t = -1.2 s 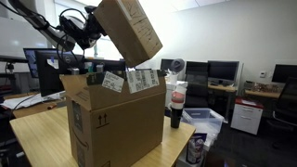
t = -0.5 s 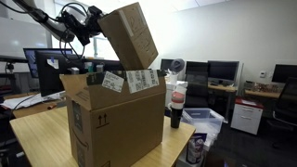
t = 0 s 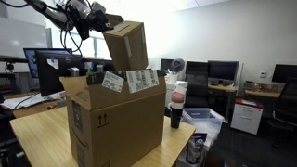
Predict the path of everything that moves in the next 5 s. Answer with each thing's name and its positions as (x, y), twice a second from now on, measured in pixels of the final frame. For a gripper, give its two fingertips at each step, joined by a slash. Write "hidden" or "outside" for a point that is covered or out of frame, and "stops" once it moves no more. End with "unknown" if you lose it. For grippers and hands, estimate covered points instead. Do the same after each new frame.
small cardboard box: (127, 49) (122, 56) (117, 63) (108, 72) (99, 83) (91, 95) (88, 99) (84, 104) (82, 107) stops
robot gripper: (112, 29)/(113, 27) (110, 38)/(112, 36) (108, 47)/(110, 45) (103, 55)/(106, 54) (96, 66)/(99, 66) (88, 80)/(91, 80) (87, 86)/(90, 87) (85, 93)/(88, 93) (82, 97)/(86, 97) (76, 94)/(83, 95) (70, 91)/(80, 94)

